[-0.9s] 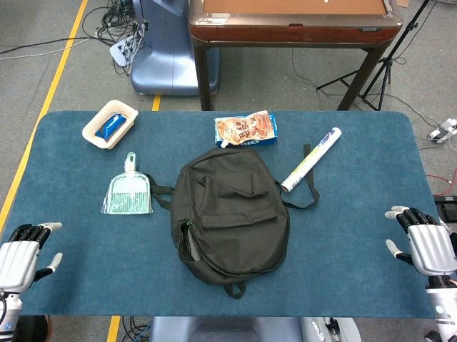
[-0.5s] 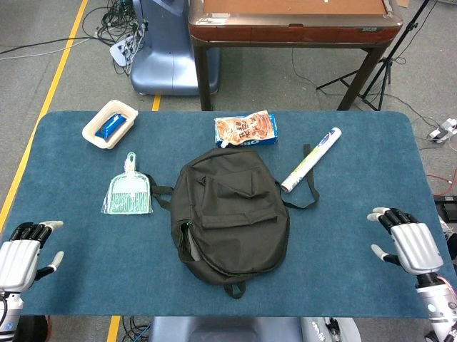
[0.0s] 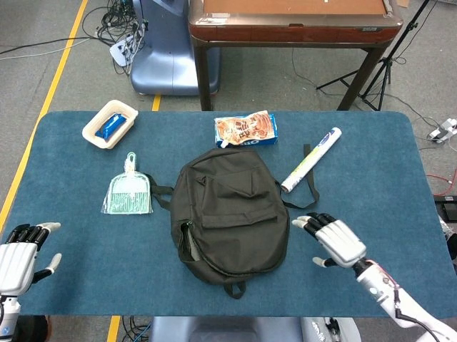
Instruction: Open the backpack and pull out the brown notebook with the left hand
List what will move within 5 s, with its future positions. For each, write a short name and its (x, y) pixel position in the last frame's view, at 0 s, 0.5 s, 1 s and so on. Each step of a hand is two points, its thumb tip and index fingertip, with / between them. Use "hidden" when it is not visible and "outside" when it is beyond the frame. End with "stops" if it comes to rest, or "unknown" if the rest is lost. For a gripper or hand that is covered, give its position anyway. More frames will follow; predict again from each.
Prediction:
left hand: (59, 255)/(60, 224) (57, 256)/(57, 226) (56, 256)/(56, 227) (56, 255)/(57, 226) (66, 250)/(69, 222) (113, 250)/(118, 231) (173, 261)/(182, 250) (199, 259)/(213, 248) (200, 250)/(225, 234) (204, 248)/(230, 232) (209, 246)/(234, 228)
right hand: (313, 259)/(292, 222) (266, 272)/(239, 234) (246, 275)/(219, 237) (243, 265)/(220, 229) (241, 245)/(226, 220) (239, 221)/(228, 199) (234, 205)/(224, 184) (229, 199)/(220, 180) (228, 197)/(218, 179) (230, 197)/(220, 179) (232, 197)/(223, 179)

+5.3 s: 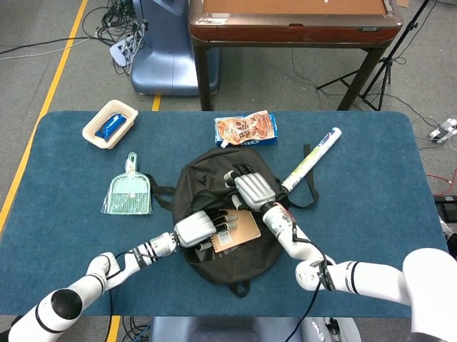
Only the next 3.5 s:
brown spiral notebook: (231, 227) (236, 221) (239, 222) (225, 236) (201, 256) (184, 233) (195, 215) (208, 218)
left hand: (212, 244)/(236, 226) (216, 237)/(232, 223) (222, 235)/(231, 224) (211, 233)/(221, 230) (189, 229)/(203, 236) (174, 207)/(188, 209) (196, 194)/(209, 185) (223, 207)/(237, 172)
right hand: (233, 197)/(225, 178) (237, 194)/(228, 177) (240, 192)/(233, 174) (244, 206)/(232, 179) (247, 230)/(226, 188) (269, 238)/(250, 192) (302, 233)/(289, 182) (312, 232)/(303, 180)

